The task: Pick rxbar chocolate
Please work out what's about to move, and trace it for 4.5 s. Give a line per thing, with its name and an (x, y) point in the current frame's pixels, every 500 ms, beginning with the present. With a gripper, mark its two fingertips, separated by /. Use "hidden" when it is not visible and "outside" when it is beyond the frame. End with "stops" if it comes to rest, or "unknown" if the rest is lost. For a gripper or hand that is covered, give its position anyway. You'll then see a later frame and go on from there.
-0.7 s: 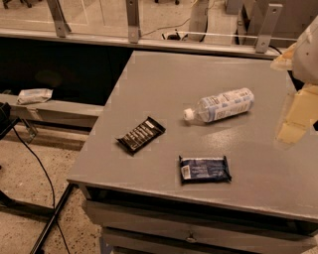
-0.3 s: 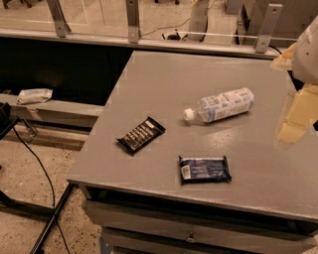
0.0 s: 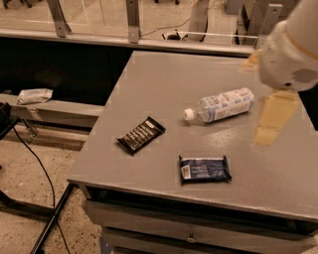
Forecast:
black chocolate RXBAR: (141, 135) (141, 135) (141, 135) (141, 135) (141, 135) (141, 135) (141, 135) (141, 135) (134, 129) (126, 118)
robot gripper: (260, 148)/(239, 70) (194, 157)/(156, 86) (166, 158)/(121, 93) (157, 155)/(110, 97) (144, 152)/(99, 106) (149, 150)/(105, 109) (149, 150)/(113, 118) (147, 149)/(123, 128) (137, 141)/(123, 126) (127, 125)/(121, 116)

